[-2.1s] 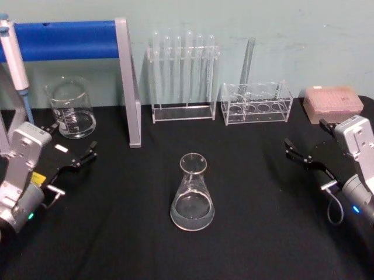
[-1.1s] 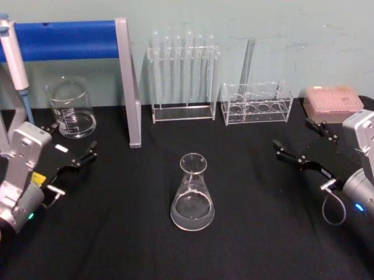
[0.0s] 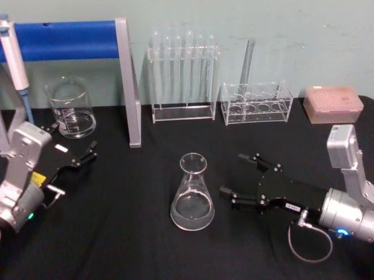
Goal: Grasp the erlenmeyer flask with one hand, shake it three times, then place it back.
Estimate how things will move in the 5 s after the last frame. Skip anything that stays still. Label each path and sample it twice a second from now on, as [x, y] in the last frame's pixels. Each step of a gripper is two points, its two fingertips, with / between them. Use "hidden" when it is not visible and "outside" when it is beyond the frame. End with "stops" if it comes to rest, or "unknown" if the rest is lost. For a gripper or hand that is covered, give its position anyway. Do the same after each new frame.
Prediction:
glass erlenmeyer flask: [192, 194] [192, 194] [192, 194] [192, 194] [192, 194] [192, 194] [192, 194] [193, 194] [197, 188] [216, 158] [236, 128]
robot's right gripper: [224, 190]/[242, 159] [204, 196]/[220, 165] [190, 187]/[205, 157] [184, 184]/[199, 155] [184, 185]/[199, 156] [184, 185]/[199, 155] [184, 184]/[198, 156] [187, 177]/[194, 162] [187, 176]/[194, 163] [192, 145]/[202, 133] [233, 102]/[248, 94]

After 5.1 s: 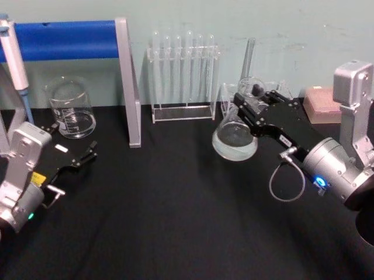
glass erlenmeyer flask: [240, 122] [218, 127] [195, 131] [218, 130] [252, 127] [253, 127] [204, 130] [219, 127] [262, 125] [269, 125] [259, 125]
robot's right gripper: [240, 99]/[255, 92] [253, 97]/[269, 91] [197, 108]/[212, 99] [200, 107]/[216, 98] [263, 101]/[282, 96] [257, 101]/[275, 96] [184, 111]/[200, 102] [211, 103]/[227, 95] [272, 102]/[290, 97] [249, 104]/[267, 98] [187, 115]/[202, 105]

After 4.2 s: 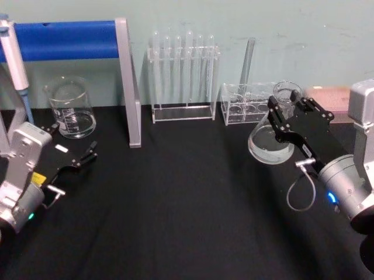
glass erlenmeyer flask: [275, 125] [265, 125] [255, 125] [244, 126] [228, 129] [213, 131] [200, 135] [195, 142] [192, 159] [189, 175] [190, 184]
robot's right gripper: [276, 102]/[295, 97] [216, 110]/[232, 102] [190, 113]/[205, 103] [267, 101]/[285, 95] [298, 103]/[317, 99] [232, 107]/[249, 100] [196, 112]/[211, 103] [193, 118]/[208, 108] [188, 139]/[200, 127] [187, 158]/[198, 146] [187, 169]/[196, 156]

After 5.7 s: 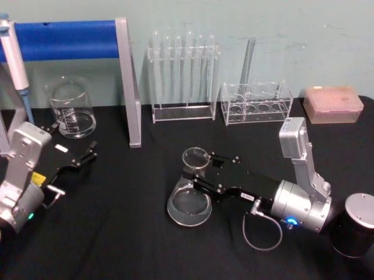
robot's right gripper: [188, 170]/[197, 158] [187, 172]/[196, 160] [188, 172]/[197, 160] [189, 172]/[198, 160] [189, 172]/[198, 160] [184, 178]/[202, 155] [183, 181]/[203, 153] [185, 180]/[205, 153] [202, 186]/[221, 158] [237, 160]/[264, 140] [248, 138]/[280, 125]

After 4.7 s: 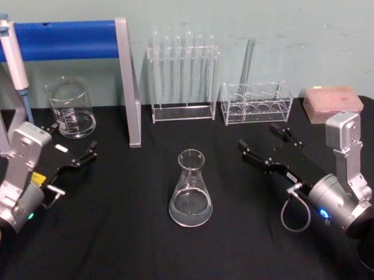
robot's right gripper: [243, 145]/[273, 129] [249, 141]/[281, 129] [251, 155]/[283, 144] stops

